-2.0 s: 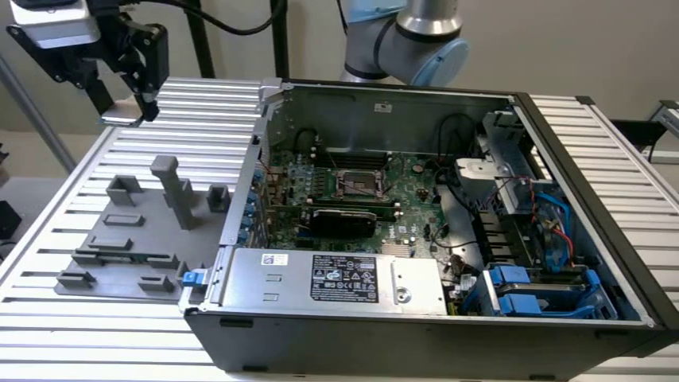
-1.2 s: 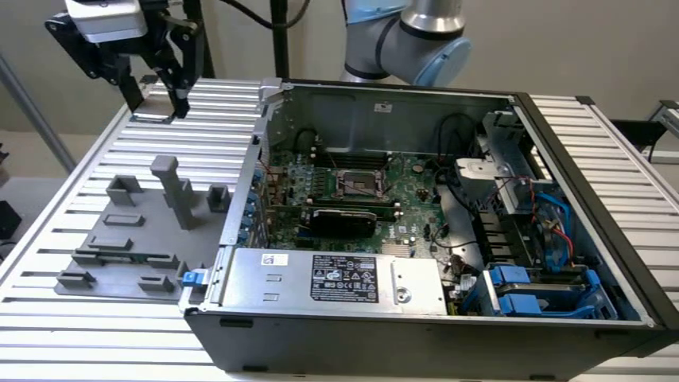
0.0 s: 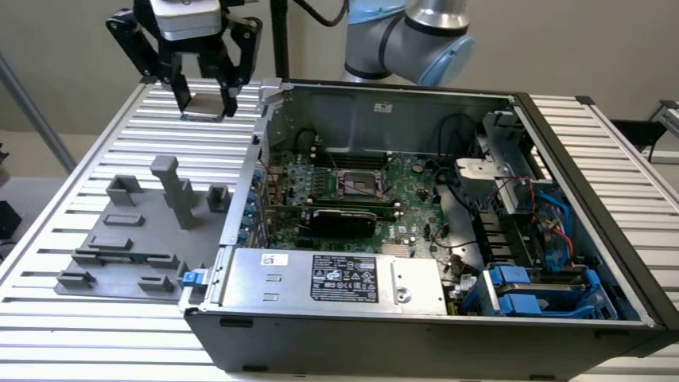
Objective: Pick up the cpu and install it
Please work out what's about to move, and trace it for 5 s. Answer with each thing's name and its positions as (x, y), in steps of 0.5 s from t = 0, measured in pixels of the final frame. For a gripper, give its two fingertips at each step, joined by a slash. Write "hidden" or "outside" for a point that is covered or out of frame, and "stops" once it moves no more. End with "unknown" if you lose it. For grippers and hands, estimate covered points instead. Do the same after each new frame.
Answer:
silver square CPU: (204, 107) (225, 107) (246, 106) (268, 104) (288, 102) (304, 100) (321, 98) (337, 97) (347, 95) (356, 93) (363, 93)
gripper: (232, 116)/(193, 113) (252, 116)/(213, 114) (272, 116)/(233, 114) (292, 115)/(254, 112) (312, 113)/(274, 110) (329, 110)/(292, 108) (343, 108)/(308, 105) (355, 105)/(321, 103) (365, 102)/(332, 100) (373, 100)/(341, 98) (378, 100)/(347, 98)

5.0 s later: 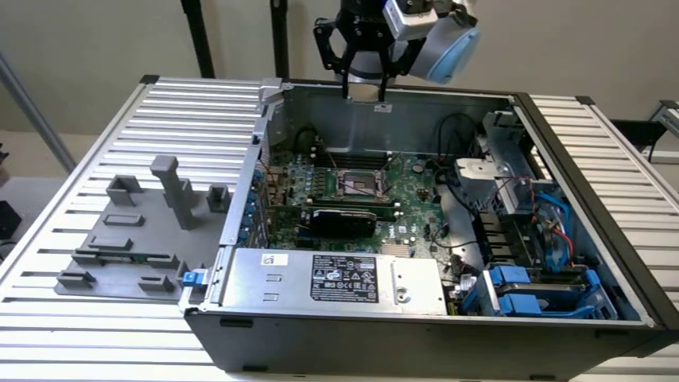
silver square CPU: (363, 93) (369, 97) (372, 100) (373, 103) stops
gripper: (378, 100)/(347, 98) (385, 104)/(354, 102) (388, 109)/(357, 107) (388, 110)/(357, 108) (388, 110)/(358, 108) (388, 110)/(357, 108) (388, 110)/(358, 108) (388, 112)/(358, 109) stops

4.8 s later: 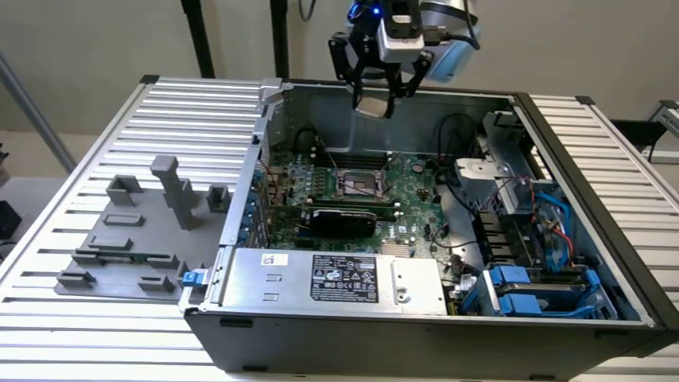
gripper: (387, 117)/(359, 109) (387, 118)/(359, 109) (386, 120)/(360, 110) (385, 122)/(361, 110) (384, 123)/(361, 111) (383, 125)/(362, 111) (382, 127)/(363, 112) (381, 128)/(364, 113) (379, 130)/(365, 114) stops

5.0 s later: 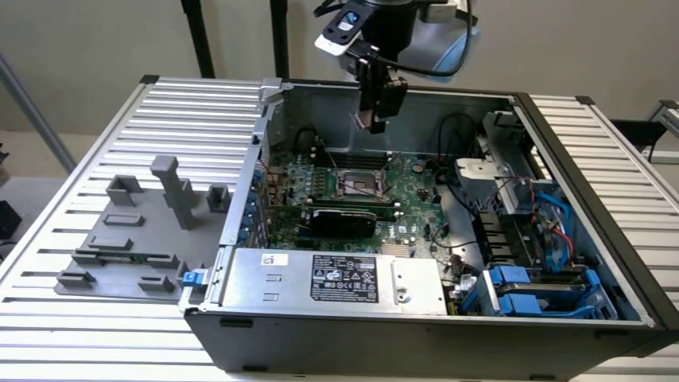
silver square CPU: (370, 119) (371, 120) (371, 121) (371, 122) (371, 124) (369, 128) (366, 132) (365, 136) (363, 141) (362, 146) (361, 150)
gripper: (376, 133)/(366, 116) (374, 135)/(367, 117) (373, 136)/(368, 118) (371, 137)/(369, 120) (370, 139)/(369, 121) (368, 141)/(368, 123) (365, 145)/(364, 128) (364, 150)/(363, 132) (363, 154)/(362, 137) (362, 158)/(362, 141) (361, 163)/(361, 145)

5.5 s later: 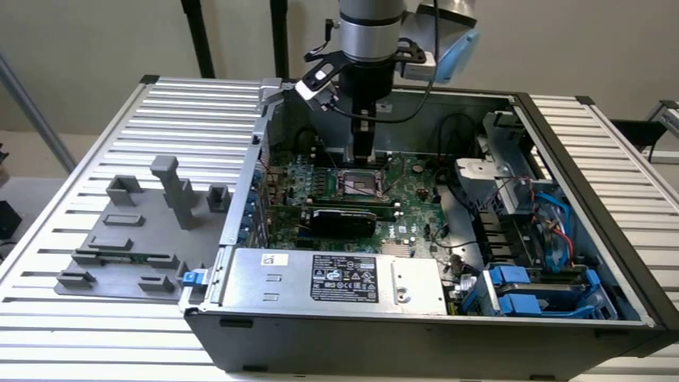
silver square CPU: (360, 155) (359, 159) (359, 163) (359, 167) (359, 168) (359, 168) (359, 168) (360, 169) (362, 171) stops
gripper: (360, 167)/(360, 149) (360, 171)/(360, 153) (360, 175)/(359, 157) (359, 178)/(359, 161) (359, 179)/(359, 161) (359, 179)/(359, 161) (359, 179)/(359, 162) (362, 181)/(362, 163) (363, 183)/(363, 166) stops

